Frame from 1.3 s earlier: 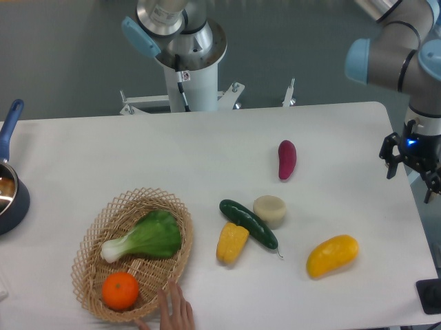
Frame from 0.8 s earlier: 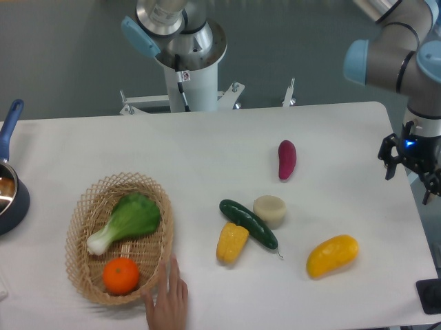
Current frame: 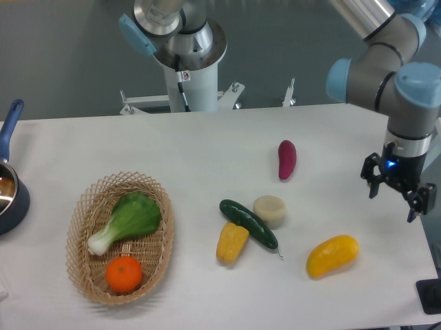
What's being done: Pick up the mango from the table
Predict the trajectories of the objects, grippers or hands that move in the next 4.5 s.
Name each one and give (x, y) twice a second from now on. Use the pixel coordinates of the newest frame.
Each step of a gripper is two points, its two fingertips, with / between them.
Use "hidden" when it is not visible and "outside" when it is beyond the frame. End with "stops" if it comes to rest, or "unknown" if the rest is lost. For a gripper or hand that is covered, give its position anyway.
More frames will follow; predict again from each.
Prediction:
yellow mango: (332, 256) (332, 256) (332, 256) (332, 256) (332, 256) (332, 258) (331, 261) (325, 254) (319, 248) (313, 241)
gripper: (412, 218)/(375, 197) (391, 241)/(353, 221) (375, 256)/(340, 233) (357, 258)/(326, 235) (354, 260)/(324, 236) (354, 263)/(324, 239) (345, 263)/(328, 248) (351, 262)/(338, 254) (332, 258)/(312, 252) (325, 242)/(303, 237)

